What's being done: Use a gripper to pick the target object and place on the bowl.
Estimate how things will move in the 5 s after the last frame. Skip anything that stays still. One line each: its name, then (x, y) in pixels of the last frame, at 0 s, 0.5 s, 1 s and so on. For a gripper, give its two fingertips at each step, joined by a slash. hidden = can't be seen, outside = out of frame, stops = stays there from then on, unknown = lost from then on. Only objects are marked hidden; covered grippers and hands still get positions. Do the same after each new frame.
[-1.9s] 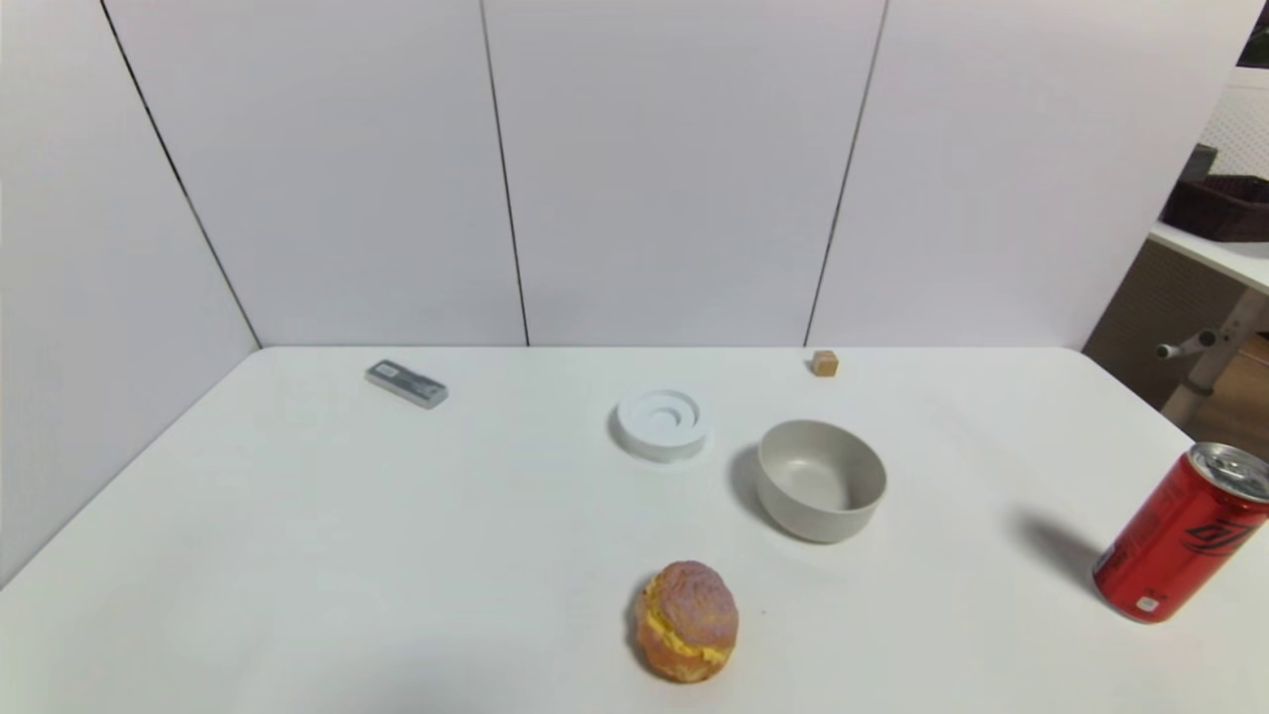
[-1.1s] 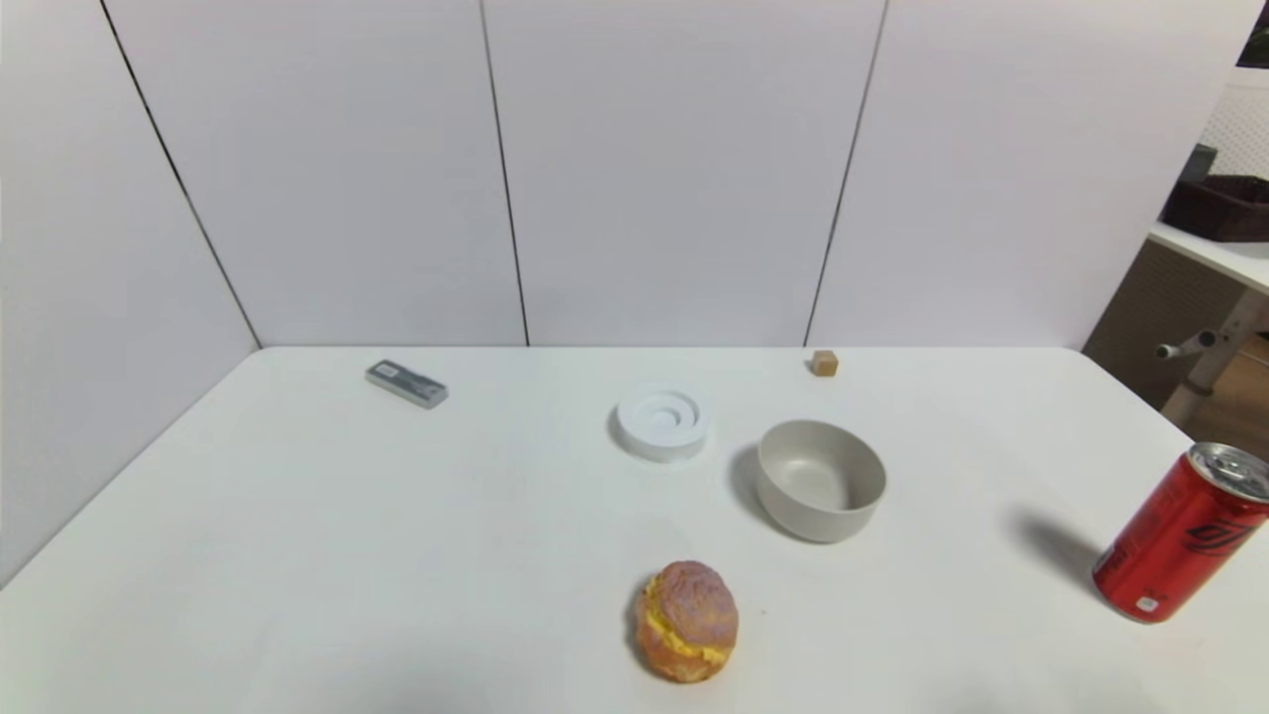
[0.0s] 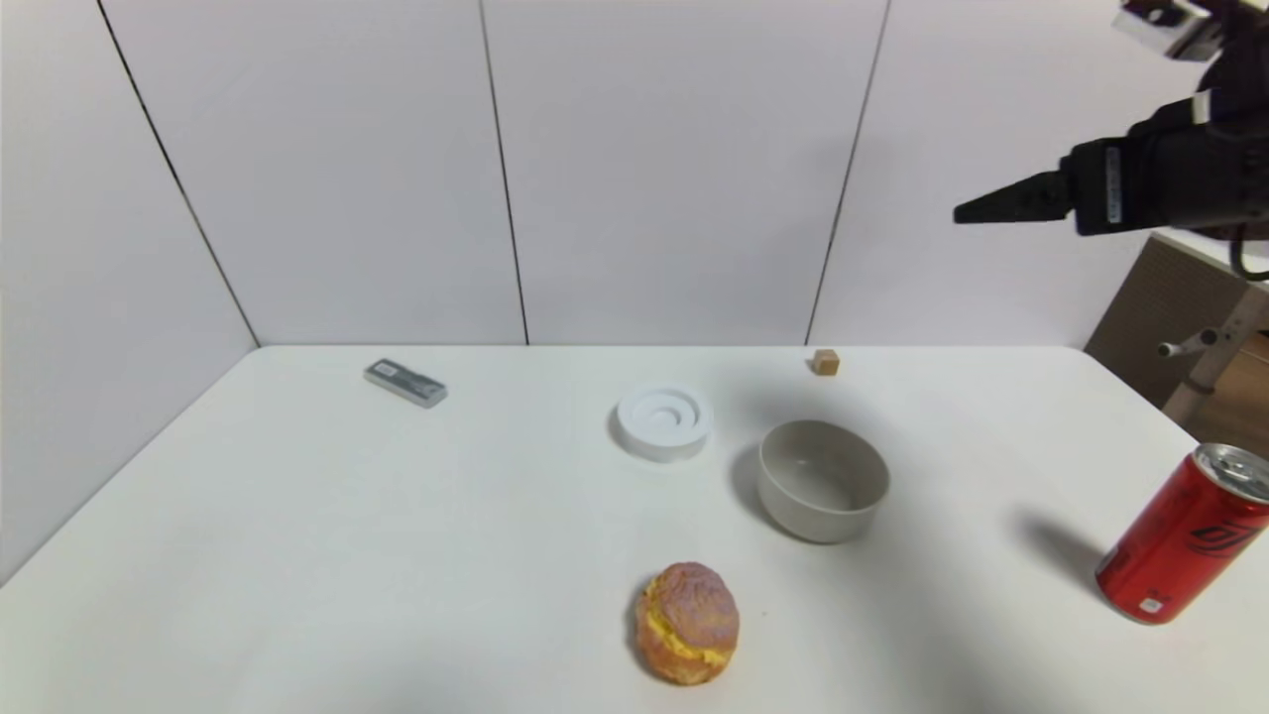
robot's right gripper: (955, 204)/(1049, 189) (848, 290)/(927, 276) (825, 295)/(898, 283) (806, 331)/(877, 316) (795, 347)/(864, 332) (784, 347)/(849, 333) (780, 355)/(844, 342) (780, 356)/(844, 343) (796, 354)/(828, 347) (810, 350)/(823, 348) (826, 323)/(840, 320)

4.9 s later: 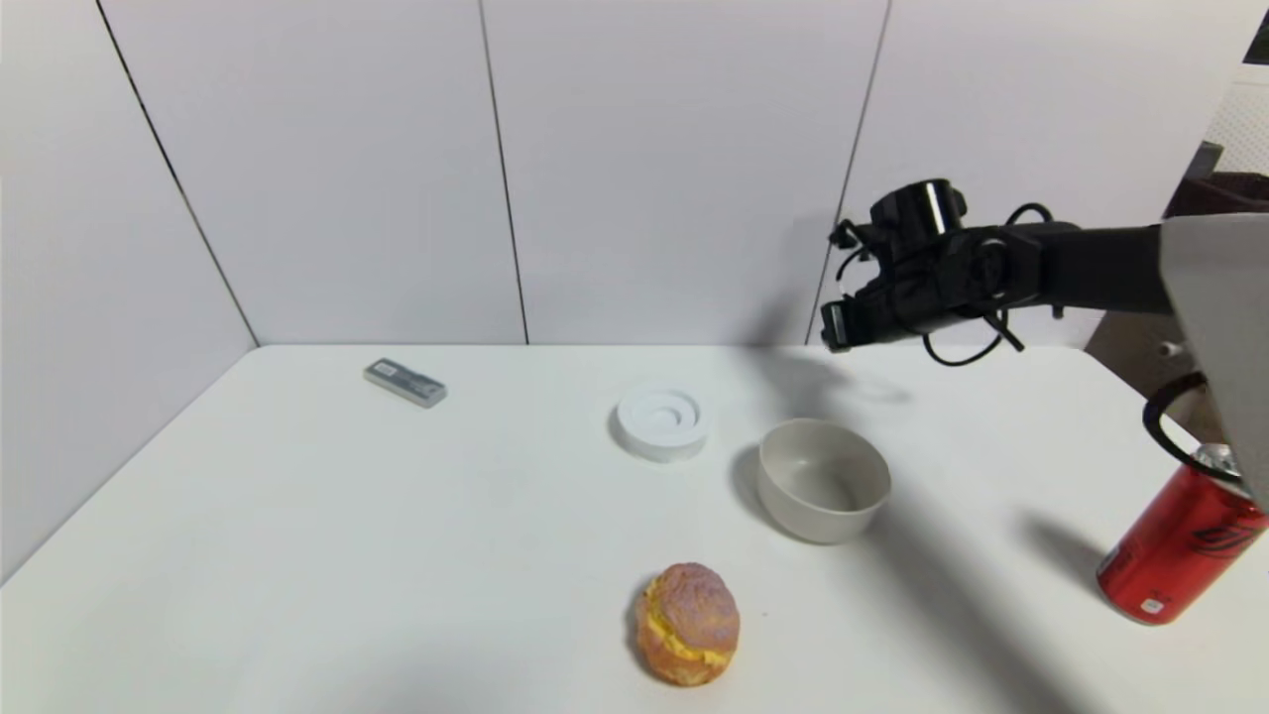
small wooden cube: hidden (882, 381) (865, 411) (831, 439) (829, 456) (835, 468) stops
robot's right gripper: (823, 328)/(837, 325) (859, 339)/(876, 334) (859, 401)/(876, 394) (814, 422)/(829, 415) (799, 437)/(816, 429) (785, 442)/(836, 418) (845, 363)/(922, 337) (1061, 384)/(1168, 344) outside outside outside

